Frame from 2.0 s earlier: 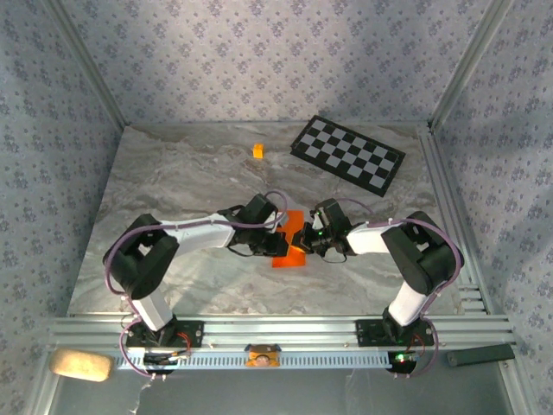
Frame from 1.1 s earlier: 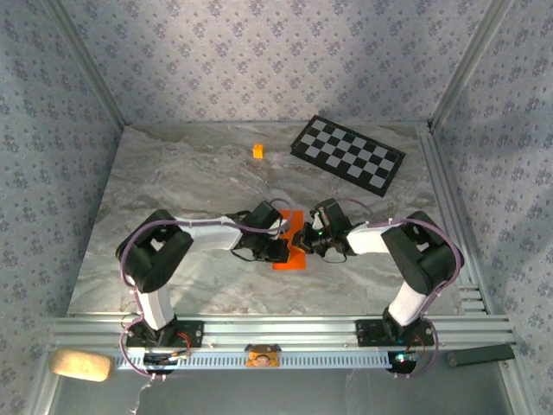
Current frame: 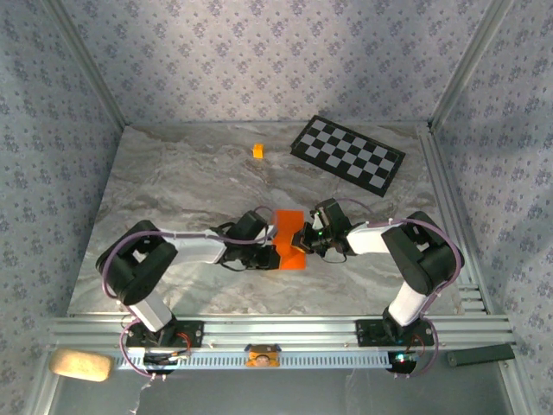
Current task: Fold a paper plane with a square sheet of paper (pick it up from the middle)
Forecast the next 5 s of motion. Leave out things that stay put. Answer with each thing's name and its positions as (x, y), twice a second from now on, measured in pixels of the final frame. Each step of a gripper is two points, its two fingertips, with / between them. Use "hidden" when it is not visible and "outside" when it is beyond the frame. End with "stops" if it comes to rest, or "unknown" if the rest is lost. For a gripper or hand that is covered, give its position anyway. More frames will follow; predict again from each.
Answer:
robot's left gripper: (277, 266)/(279, 266) (270, 265)/(272, 265) (283, 253)/(283, 253) (280, 256)/(280, 256) (280, 256)/(280, 256) (280, 256)/(280, 256) (277, 256)/(277, 256) (290, 246)/(291, 246) (293, 250)/(294, 250) (291, 253)/(291, 253) (284, 258)/(285, 258)
robot's right gripper: (293, 245)/(293, 245) (293, 244)/(293, 244) (293, 244)/(293, 244) (295, 242)/(295, 242) (294, 243)/(295, 243) (299, 234)/(299, 234) (297, 240)/(297, 240) stops

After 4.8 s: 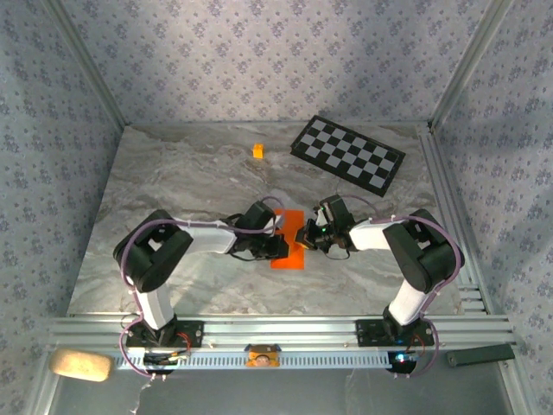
robot's left gripper: (287, 256)/(288, 256) (277, 262)/(278, 262) (267, 269)/(268, 269) (277, 249)/(279, 249) (279, 254)/(279, 254) (279, 254)/(279, 254) (279, 254)/(279, 254) (280, 240)/(284, 240) (277, 244)/(279, 244) stops
robot's right gripper: (296, 240)/(296, 241) (296, 240)/(296, 241) (296, 240)/(296, 241) (296, 240)/(296, 240) (297, 240)/(297, 240) (287, 247)/(288, 247) (306, 233)/(306, 233) (317, 235)/(320, 237) (303, 255)/(309, 258) (297, 258)/(305, 263) (291, 255)/(301, 260)

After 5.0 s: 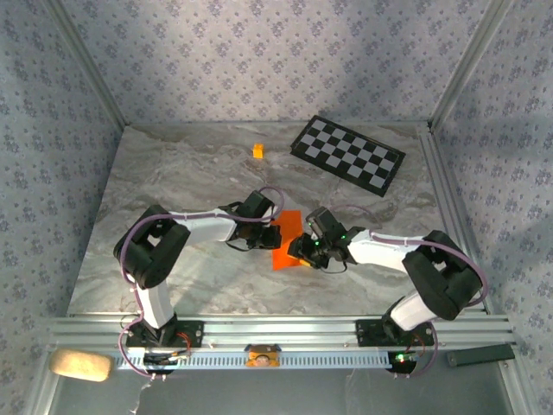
orange paper sheet: (287, 239) (286, 239) (287, 239) (286, 239) (285, 238) (292, 234) (320, 225) (336, 225) (315, 233) (295, 243) (295, 243)
robot's left gripper: (278, 246)/(279, 246) (278, 246)/(279, 246) (279, 246)/(279, 246) (279, 246)/(279, 246) (273, 246)/(279, 246) (267, 231)/(274, 231) (242, 219)/(249, 218) (225, 221)/(232, 219) (207, 224)/(213, 221) (206, 228)/(215, 223) (225, 227)/(239, 223)
robot's right gripper: (290, 254)/(300, 260) (289, 243)/(299, 250) (290, 237)/(298, 242) (293, 234)/(297, 238) (296, 235)/(297, 236) (301, 231)/(301, 232) (326, 209)/(326, 209) (336, 214)/(337, 214) (303, 231)/(304, 231) (273, 244)/(285, 240) (297, 221)/(323, 226)

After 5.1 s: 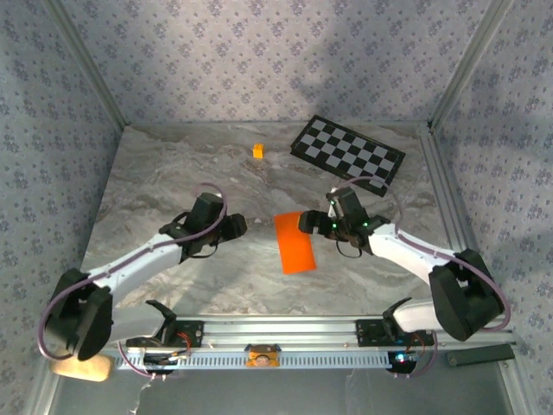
robot's left gripper: (229, 229)/(243, 224) (258, 238)/(267, 235) (268, 242)/(277, 239) (271, 245)/(278, 241) (276, 245)/(282, 243) (278, 245)/(283, 242) (279, 242)/(285, 239) (278, 242)/(284, 238) (280, 239)/(283, 236) (281, 238)/(281, 238) (277, 238)/(277, 238)
robot's right gripper: (302, 223)/(326, 228) (312, 233)/(316, 235) (306, 238)/(307, 239) (305, 242)/(306, 242) (304, 241)/(306, 242) (303, 240)/(305, 242) (303, 240)/(305, 242) (303, 240)/(305, 242) (303, 240)/(305, 242) (302, 238)/(306, 241) (305, 233)/(319, 240)

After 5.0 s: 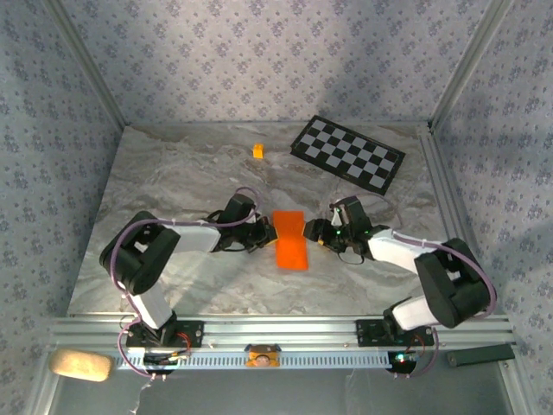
robot's left gripper: (277, 238)/(277, 238) (273, 237)/(273, 237) (273, 236)/(273, 236) (269, 238)/(269, 238) (272, 237)/(272, 237) (275, 234)/(275, 234) (275, 233)/(275, 233) (275, 233)/(275, 233) (274, 234)/(274, 234) (256, 236)/(265, 229) (265, 216)/(270, 213)
robot's right gripper: (305, 233)/(319, 240) (306, 234)/(323, 236) (302, 242)/(318, 237) (305, 246)/(321, 238) (283, 274)/(294, 256) (278, 267)/(290, 251) (282, 261)/(288, 253) (285, 254)/(289, 249) (285, 254)/(287, 252) (284, 257)/(284, 256) (277, 259)/(278, 259)

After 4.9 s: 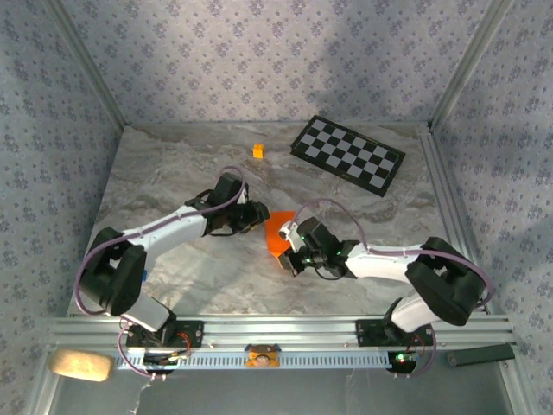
robot's left gripper: (260, 222)/(268, 218) (274, 218)/(276, 217) (275, 225)/(276, 225) stops

